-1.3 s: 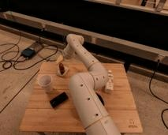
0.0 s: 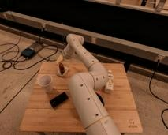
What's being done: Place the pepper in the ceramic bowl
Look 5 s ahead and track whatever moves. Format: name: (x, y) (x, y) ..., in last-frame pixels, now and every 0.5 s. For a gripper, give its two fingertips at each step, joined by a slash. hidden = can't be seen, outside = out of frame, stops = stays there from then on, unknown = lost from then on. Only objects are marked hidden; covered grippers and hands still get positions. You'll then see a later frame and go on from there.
dark red pepper: (62, 68) (62, 68) (62, 68) (62, 68) (62, 68) (62, 68) (62, 68) (61, 68) (61, 68) (62, 68) (66, 69)
robot's right gripper: (57, 66)/(69, 64) (57, 66)/(69, 64) (57, 66)/(69, 64) (57, 66)/(69, 64) (57, 66)/(69, 64) (54, 67)/(67, 63) (53, 69)/(66, 64) (54, 71)/(65, 66) (58, 71)/(62, 69) (60, 69)/(61, 69) (65, 68)/(66, 68)

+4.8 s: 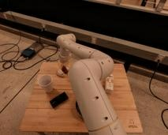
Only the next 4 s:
dark red pepper: (64, 68) (69, 71) (74, 76) (79, 83) (83, 89) (87, 93) (89, 95) (90, 96) (91, 101)
robot's right gripper: (63, 68)/(64, 68) (69, 70)/(70, 70) (73, 75)/(74, 74) (79, 81)/(80, 81) (82, 87)/(83, 87) (85, 91)/(86, 91) (84, 95)/(91, 92) (82, 97)/(94, 90) (82, 97)/(94, 90)

